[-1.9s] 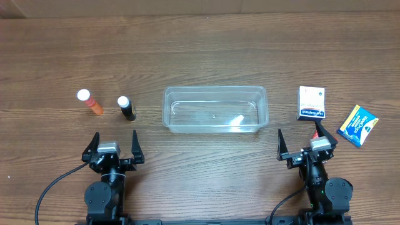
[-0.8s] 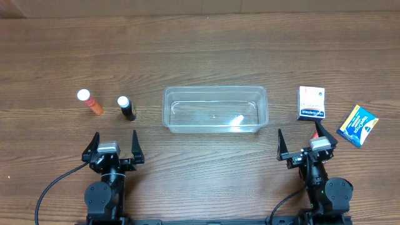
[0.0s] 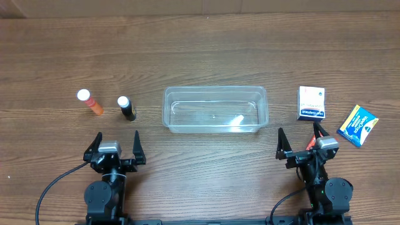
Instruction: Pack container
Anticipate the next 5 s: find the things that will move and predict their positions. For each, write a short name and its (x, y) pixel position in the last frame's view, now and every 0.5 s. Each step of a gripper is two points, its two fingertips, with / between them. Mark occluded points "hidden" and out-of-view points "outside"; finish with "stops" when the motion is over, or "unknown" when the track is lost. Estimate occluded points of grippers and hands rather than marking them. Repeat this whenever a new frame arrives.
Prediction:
dark bottle with white cap: (127, 108) (127, 108) hidden (127, 108) (127, 108) hidden hidden hidden (174, 107) (169, 106) (169, 106)
robot's left gripper: (102, 134)/(137, 133) (88, 114)/(129, 113) (96, 107)/(135, 105) (109, 106)/(142, 103) (121, 108)/(141, 106) (126, 109)/(133, 109) (162, 95)/(170, 96) (176, 103)/(183, 104) (170, 107)/(184, 107) (164, 101)/(191, 103) (114, 66)/(153, 60)
robot's right gripper: (280, 130)/(315, 124) (293, 99)/(332, 97) (287, 106)/(323, 108) (287, 107)/(323, 109) (286, 107)/(322, 109) (286, 107)/(322, 109) (290, 105)/(327, 107) stops

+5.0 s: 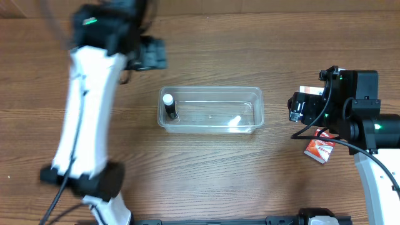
orange tube with white cap: hidden (91, 102) (91, 102) (91, 102) (91, 102) (91, 102) (93, 107) hidden (171, 114) (172, 116) (170, 118)
robot's left gripper: (114, 66)/(153, 60) (41, 110)/(82, 88) (66, 107)/(96, 91) (74, 105)/(103, 91) (82, 108)/(100, 100) (82, 104)/(93, 99) (88, 107)/(95, 104) (153, 104)/(161, 104) (170, 111)/(177, 111) (170, 117)/(176, 118) (162, 120)/(179, 121)

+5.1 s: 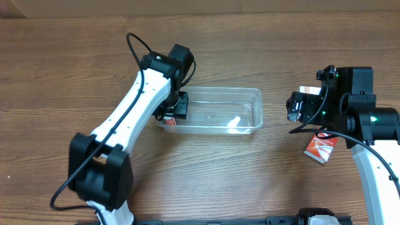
white Hansaplast box: (311, 103) (311, 103) (311, 103) (311, 103) (309, 107) (274, 88) (249, 104) (245, 109) (240, 114) stops
robot's left gripper: (160, 116)/(180, 117) (88, 96)/(127, 85) (74, 98)/(112, 83) stops
robot's right gripper: (288, 108)/(324, 110) (316, 86)/(356, 95) (304, 93)/(338, 94) (296, 105)/(325, 106) (301, 108)/(320, 109) (263, 92)/(285, 89) (239, 107)/(260, 106) (235, 112)/(255, 111) (233, 113)/(263, 111) (383, 73)/outside (357, 112)/(387, 133)

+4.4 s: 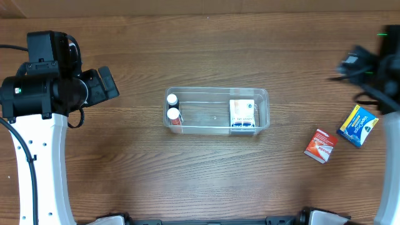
blue and yellow VapoDrops box: (358, 126) (357, 125) (356, 125) (356, 124) (329, 96) (260, 92) (222, 101) (221, 103) (221, 106) (219, 112) (219, 115)
robot's right gripper: (353, 62)/(395, 83) (363, 107)/(394, 129) (348, 120)/(376, 141) (348, 124)/(370, 141) (342, 86)/(368, 101) (234, 103)/(260, 100) (211, 109)/(234, 108) (212, 114)/(234, 113) (209, 112)/(232, 112) (206, 113)/(235, 112) (276, 77)/(311, 90)

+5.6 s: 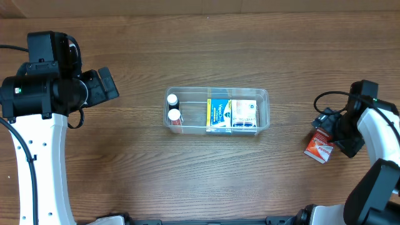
red Panadol box: (321, 146) (321, 146) (317, 145) (273, 102) (245, 111) (249, 109) stops
robot's left gripper: (73, 101)/(112, 87) (73, 101)/(112, 87) (73, 101)/(112, 87) (73, 101)/(112, 87) (73, 101)/(112, 87) (73, 101)/(112, 87) (74, 90)/(113, 77) (85, 90)/(123, 83) (79, 138)/(121, 132) (84, 161)/(124, 152) (84, 163)/(125, 154)
robot's right gripper: (318, 131)/(347, 151) (305, 139)/(333, 156) (308, 142)/(326, 153) (258, 98)/(279, 100) (235, 113)/(255, 113) (235, 111)/(261, 111) (283, 46)/(318, 57) (286, 62)/(322, 67) (296, 111)/(334, 118) (298, 128)/(337, 136) (302, 139)/(342, 144)

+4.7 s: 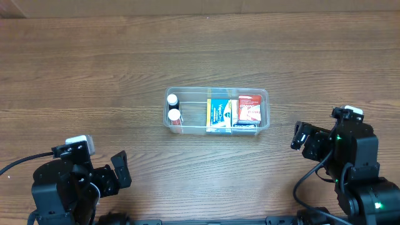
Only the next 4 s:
robot's left gripper: (84, 163)/(124, 154) (85, 163)/(125, 154) (85, 164)/(125, 154) (85, 164)/(125, 154) (85, 164)/(125, 155) (106, 129)/(141, 130) (111, 131)/(146, 135) stops
robot's right gripper: (298, 128)/(337, 136) (294, 141)/(332, 141) (274, 132)/(308, 125) stops

